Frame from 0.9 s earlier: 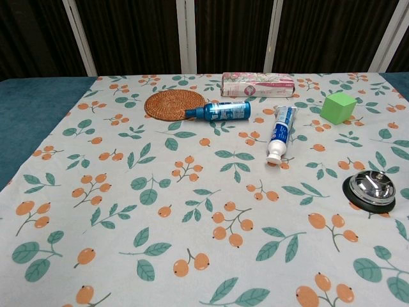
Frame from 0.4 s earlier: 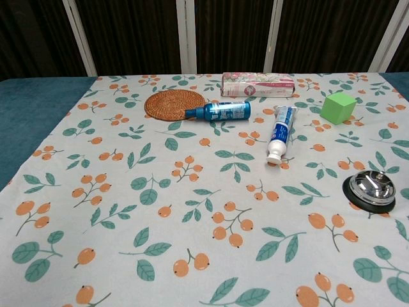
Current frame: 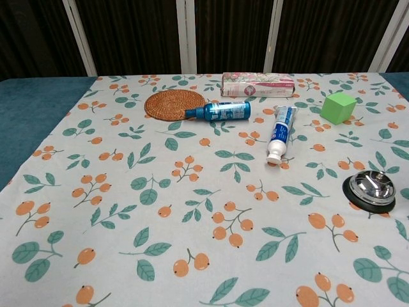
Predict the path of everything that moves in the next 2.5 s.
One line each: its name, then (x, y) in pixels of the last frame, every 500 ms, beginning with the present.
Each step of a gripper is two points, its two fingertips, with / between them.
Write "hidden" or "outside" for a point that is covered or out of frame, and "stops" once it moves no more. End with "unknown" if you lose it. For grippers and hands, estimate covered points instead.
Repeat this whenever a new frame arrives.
robot gripper with orange fingers: outside (384, 143)/(391, 137) (373, 161)/(380, 155) (374, 168)/(381, 165) (376, 170)/(383, 168) outside

